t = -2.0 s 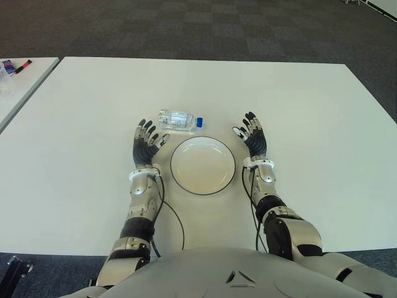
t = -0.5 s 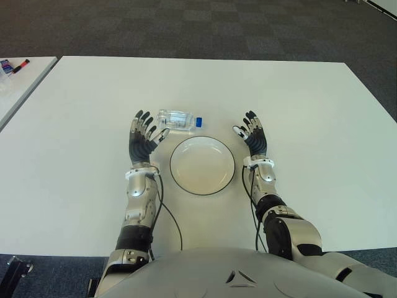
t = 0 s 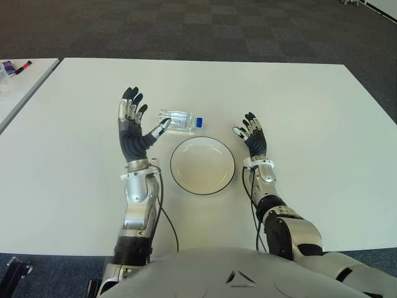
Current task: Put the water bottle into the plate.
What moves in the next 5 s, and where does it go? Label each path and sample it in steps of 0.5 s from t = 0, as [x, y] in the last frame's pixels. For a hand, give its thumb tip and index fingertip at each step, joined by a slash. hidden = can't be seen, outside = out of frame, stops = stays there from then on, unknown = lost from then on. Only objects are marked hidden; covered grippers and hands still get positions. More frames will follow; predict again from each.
left robot hand: [170, 119]/[130, 88] [173, 124]/[134, 94] [172, 124]/[134, 96] [181, 131]/[151, 97] [182, 138]/[160, 100] [179, 144]/[163, 105] [175, 149]/[166, 110] [173, 147]/[166, 109] [173, 138]/[168, 100] [175, 122]/[174, 89] [175, 110]/[179, 83]

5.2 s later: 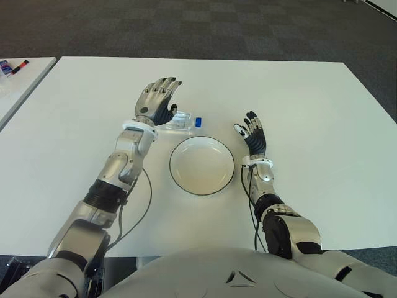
left robot hand: [175, 105]/[181, 82] [175, 106]/[181, 84] [174, 106]/[180, 87] [172, 109]/[176, 91] [175, 113]/[177, 95] [178, 115]/[177, 95] [180, 117]/[177, 91] [182, 119]/[178, 88] [182, 119]/[180, 87] [182, 123]/[181, 90] [182, 128]/[182, 98]

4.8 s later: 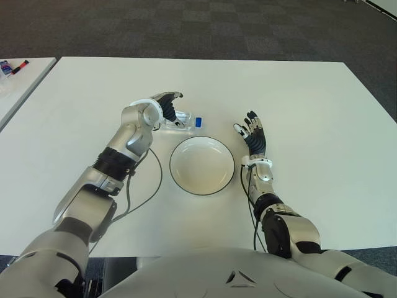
left robot hand: [184, 127]/[182, 96] [181, 130]/[182, 102] [174, 137]/[174, 110] [174, 137]/[177, 112] [174, 138]/[178, 112] [174, 138]/[181, 111] [174, 138]/[183, 111] [175, 138]/[184, 111] [176, 136]/[185, 109] [179, 132]/[185, 110] [181, 130]/[189, 110]

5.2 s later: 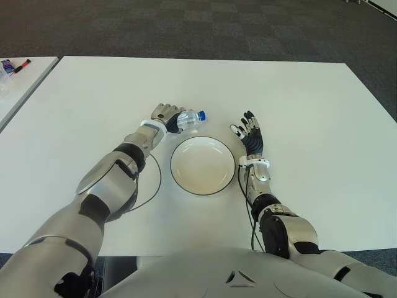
clear water bottle with blue cap: [184, 120] [184, 120] [186, 122] [186, 120] [187, 119] [188, 116] [189, 110] [189, 104] [188, 98] [190, 101] [193, 112]
left robot hand: [182, 130]/[191, 110] [182, 130]/[191, 110] [185, 132]/[193, 111] [185, 131]/[192, 110] [185, 130]/[192, 109] [187, 126]/[192, 105] [190, 121]/[190, 99] [191, 115]/[188, 91] [192, 110]/[185, 83] [193, 114]/[186, 86] [197, 125]/[190, 96]

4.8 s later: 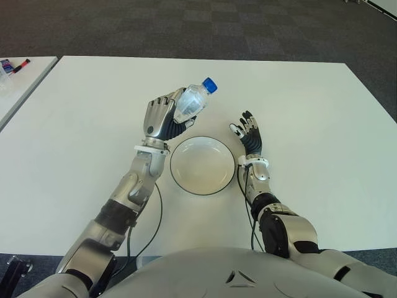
clear water bottle with blue cap: [191, 104] [196, 123] [200, 142] [203, 153] [205, 159] [206, 160] [206, 160] [205, 158] stops
left robot hand: [195, 118]/[187, 89] [199, 137]/[194, 107] [201, 155]/[199, 127] [203, 167]/[204, 139] [204, 172]/[205, 145] [204, 173]/[207, 146] [204, 173]/[207, 146] [205, 171]/[207, 145] [203, 172]/[205, 144] [202, 173]/[203, 143] [203, 172]/[203, 136]

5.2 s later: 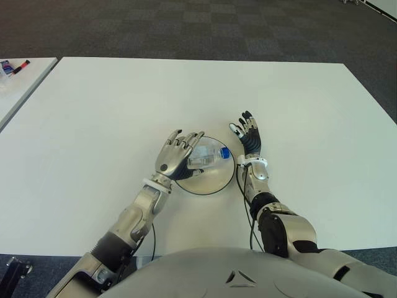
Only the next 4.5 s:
left robot hand: [203, 171]/[203, 132] [204, 166]/[199, 128] [205, 164]/[196, 126] [206, 160]/[194, 122] [212, 153]/[192, 101] [196, 137]/[161, 73] [160, 118]/[131, 82] [152, 112]/[130, 94] [159, 116]/[139, 101] [165, 123]/[145, 112]

